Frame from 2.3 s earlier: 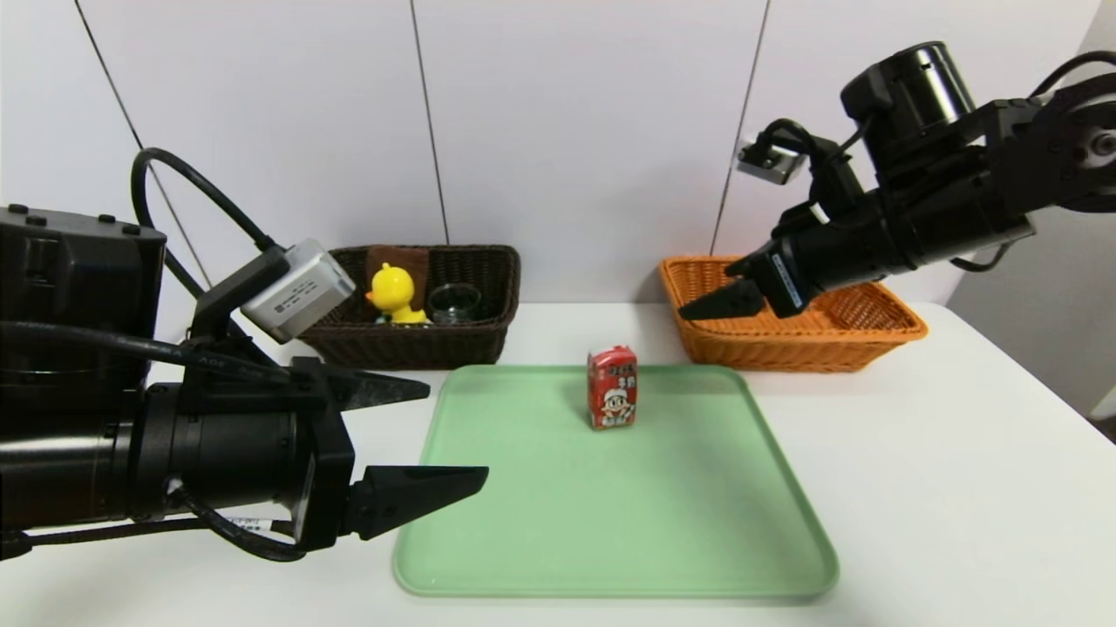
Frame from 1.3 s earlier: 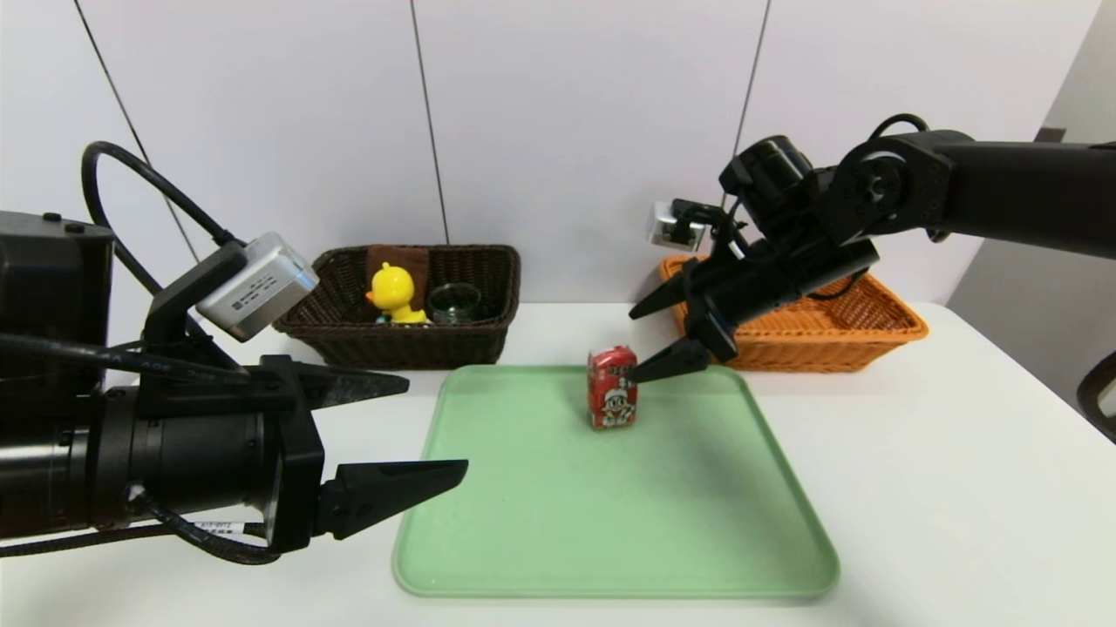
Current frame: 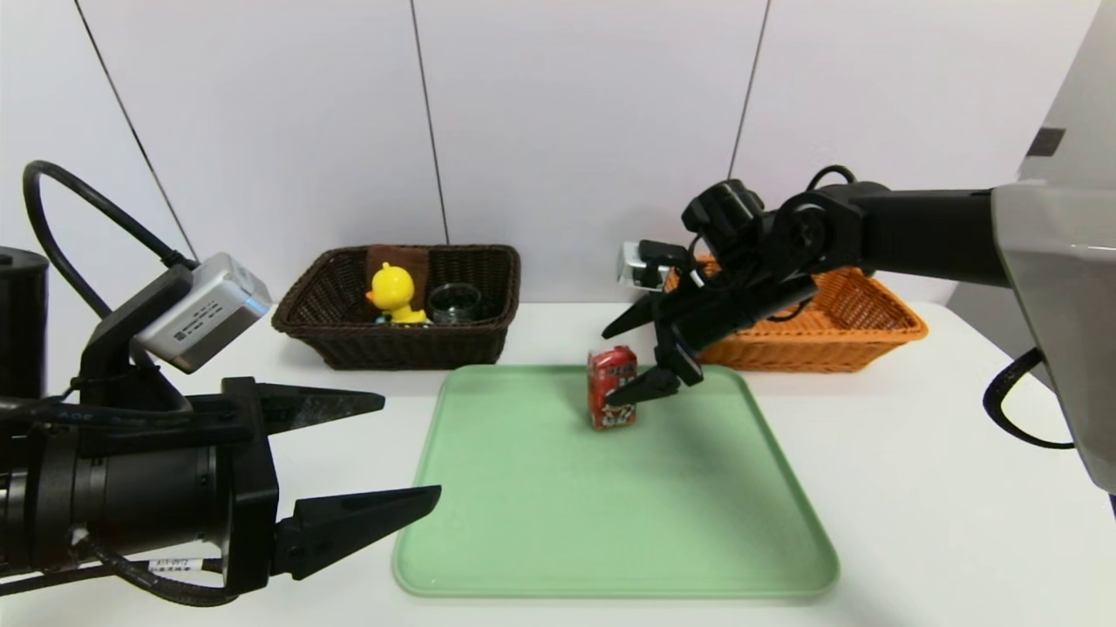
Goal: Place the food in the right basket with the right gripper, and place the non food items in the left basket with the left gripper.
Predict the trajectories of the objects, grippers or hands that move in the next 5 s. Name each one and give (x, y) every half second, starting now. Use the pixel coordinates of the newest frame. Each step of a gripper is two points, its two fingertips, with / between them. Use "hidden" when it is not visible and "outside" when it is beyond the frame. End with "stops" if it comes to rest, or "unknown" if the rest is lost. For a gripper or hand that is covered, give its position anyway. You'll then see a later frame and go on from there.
red milk carton: (612, 388) (612, 388) (612, 388) (612, 388) (612, 388) (612, 386) (612, 378) (624, 343) (682, 264) (757, 251) (787, 282)
robot's left gripper: (376, 408)/(430, 491) (375, 407)/(428, 492) (373, 408)/(426, 492) (369, 412)/(422, 499) (368, 412)/(421, 500) (368, 412)/(421, 500) (368, 412)/(421, 500) (360, 408)/(413, 490) (354, 403)/(408, 480) stops
robot's right gripper: (613, 401)/(610, 337) (611, 405)/(610, 341) (602, 413)/(601, 345) (605, 421)/(601, 350) (610, 424)/(602, 350) (607, 415)/(601, 363) (605, 395)/(603, 380) (608, 356)/(608, 341) (670, 264)/(674, 253) (764, 244)/(771, 234) (780, 275)/(787, 268)

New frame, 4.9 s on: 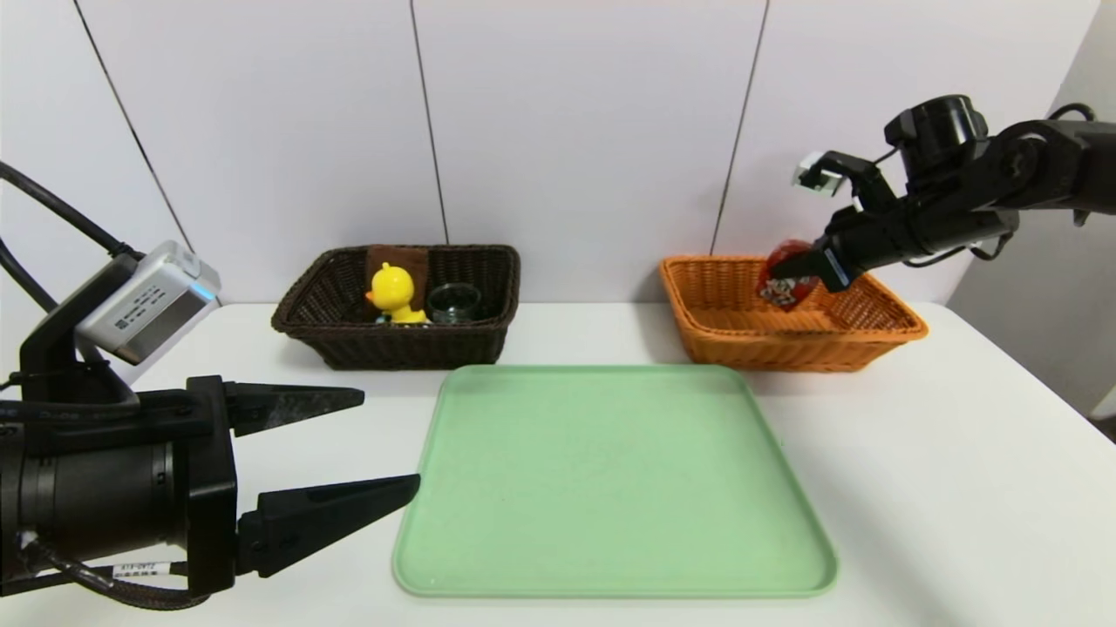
red milk carton: (790, 277) (772, 310) stops
robot's left gripper: (355, 403)/(408, 481) (355, 401)/(408, 477) (355, 401)/(409, 477) (333, 395)/(390, 454) (280, 346)/(347, 383) (184, 352)/(285, 371) (80, 385)/(204, 400) outside/(115, 493) outside/(73, 570) outside/(86, 608) outside
robot's right gripper: (781, 272)/(788, 265) (767, 307)/(779, 294) (764, 309)/(789, 282) (807, 263)/(847, 233) (881, 240)/(940, 221) (1044, 284)/outside outside outside stops

